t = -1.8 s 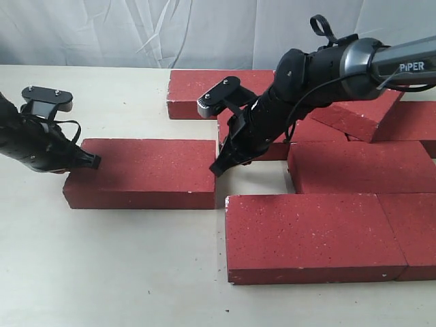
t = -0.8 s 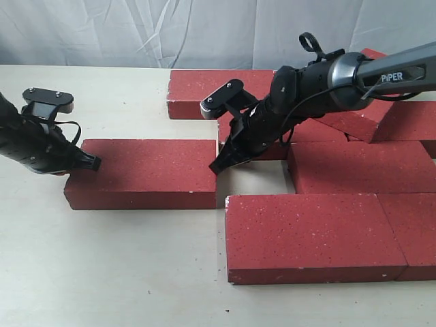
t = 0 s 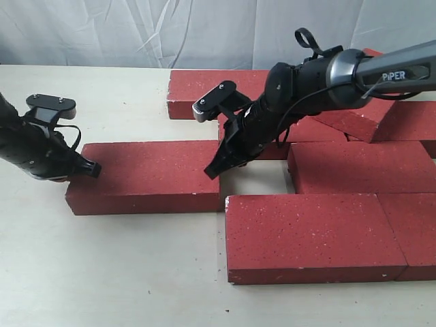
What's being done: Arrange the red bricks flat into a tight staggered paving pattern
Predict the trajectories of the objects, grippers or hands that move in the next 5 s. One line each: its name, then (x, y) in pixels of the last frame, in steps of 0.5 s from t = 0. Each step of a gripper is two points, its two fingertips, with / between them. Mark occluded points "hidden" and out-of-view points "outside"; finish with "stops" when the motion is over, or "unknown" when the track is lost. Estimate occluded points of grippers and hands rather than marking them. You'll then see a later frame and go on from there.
red brick: (147, 176) (149, 180) (149, 180) (151, 180) (165, 179) (174, 178) (174, 178) (174, 178) (187, 177) (209, 175) (223, 175)
robot's left gripper: (81, 177)/(81, 177) (81, 179)/(82, 179) (82, 180)/(83, 180) (83, 181)/(83, 181) (101, 177)/(101, 177) (102, 170)/(102, 170) (83, 175)/(83, 175) (98, 176)/(99, 176) (118, 177)/(118, 177) (142, 174)/(142, 175) (158, 175)/(158, 175)
robot's right gripper: (223, 163)/(223, 163) (231, 166)/(231, 166) (189, 217)/(189, 217) (203, 212)/(203, 212) (199, 206)/(199, 206) (230, 172)/(230, 172) (269, 154)/(269, 154) (266, 153)/(266, 153) (271, 132)/(271, 132) (274, 129)/(274, 129) (274, 128)/(274, 128)

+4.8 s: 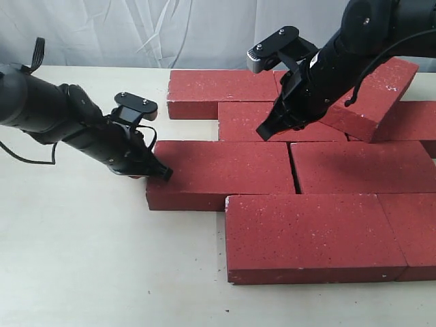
robot's left gripper: (157, 174)/(157, 175) (156, 176)/(156, 176) (155, 181)/(156, 181) (160, 178)/(160, 178) (134, 167)/(135, 167) (201, 136)/(201, 136) (292, 119)/(292, 119) (338, 118)/(338, 118) (341, 120)/(341, 121) (346, 129)/(346, 129) (347, 118)/(348, 118)
robot's right gripper: (274, 128)/(274, 128) (274, 128)/(274, 128) (274, 128)/(274, 128) (273, 127)/(273, 127) (270, 126)/(270, 126) (315, 34)/(315, 34) (411, 19)/(411, 19) (416, 25)/(416, 25) (409, 40)/(409, 40) (411, 57)/(411, 57) (409, 64)/(409, 64)

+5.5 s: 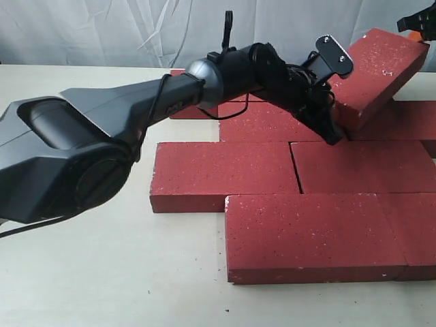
red brick with white speckles: (367, 78) (336, 63) (293, 76) (226, 87) (163, 97) (117, 111) (105, 125) (90, 132) (85, 132) stops
robot's left gripper: (343, 115)/(344, 115) (291, 100)/(292, 100) (234, 92)/(234, 93) (162, 91)/(162, 91) (94, 106)/(94, 106) (30, 113)/(31, 113) (2, 118)/(2, 118) (5, 121)/(5, 121) outside outside outside
robot's right gripper: (407, 42)/(407, 42) (385, 24)/(385, 24) (356, 57)/(356, 57) (292, 94)/(292, 94) (224, 95)/(224, 95) (174, 114)/(174, 114) (185, 113)/(185, 113) (157, 132)/(157, 132) (153, 142)/(153, 142) (101, 118)/(101, 118) (107, 148)/(107, 148)

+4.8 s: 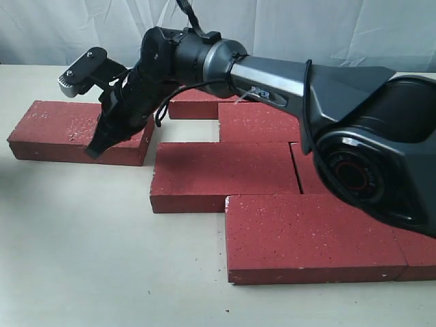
red brick with white speckles: (84, 132) (84, 132) (86, 132) (87, 131) (87, 131) (89, 131) (90, 131) (90, 131) (90, 131) (90, 131) (96, 130)
robot's left gripper: outside outside (19, 118)/(20, 118) (3, 110)/(3, 110) (14, 119)/(14, 119) (27, 118)/(28, 118) (38, 116)/(39, 116) outside (10, 123)/(10, 123) (19, 121)/(20, 121) (33, 118)/(33, 118)
robot's right gripper: (104, 139)/(104, 139) (109, 153)/(109, 153) (117, 157)/(117, 157) (131, 148)/(131, 148) (115, 160)/(115, 160) (128, 158)/(128, 158) (136, 153)/(136, 153) (151, 120)/(151, 120) (163, 119)/(163, 119) (163, 125)/(163, 125) (161, 127)/(161, 127)

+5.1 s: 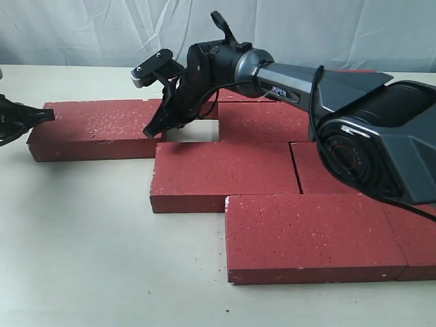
red brick with white speckles: (102, 129) (115, 127) (122, 129) (132, 129) (142, 129) (156, 130) stops
robot's left gripper: (40, 118)/(41, 118) (55, 112)/(56, 112) (45, 116)/(45, 116) (55, 120)/(55, 120) (68, 119)/(68, 119) (94, 116)/(94, 116) (100, 116)/(100, 116) (99, 119)/(99, 119) (98, 115)/(98, 115) (76, 106)/(76, 106) (76, 104)/(76, 104)
robot's right gripper: (165, 126)/(165, 126) (186, 124)/(186, 124) (191, 106)/(191, 106) (131, 121)/(131, 121) (153, 122)/(153, 122) (186, 107)/(186, 107) (191, 110)/(191, 110) (184, 126)/(184, 126) (174, 128)/(174, 128) (150, 163)/(150, 163) (156, 207)/(156, 207)

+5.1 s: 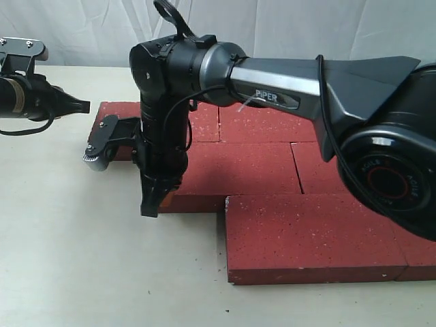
robot's left gripper: (76, 104)/(76, 104) (75, 104)/(75, 104) (61, 60)/(61, 60) outside outside outside outside outside outside outside outside
robot's right gripper: (160, 204)/(160, 204) (147, 200)/(147, 200) (226, 90)/(226, 90) (349, 84)/(349, 84) outside outside outside outside stops

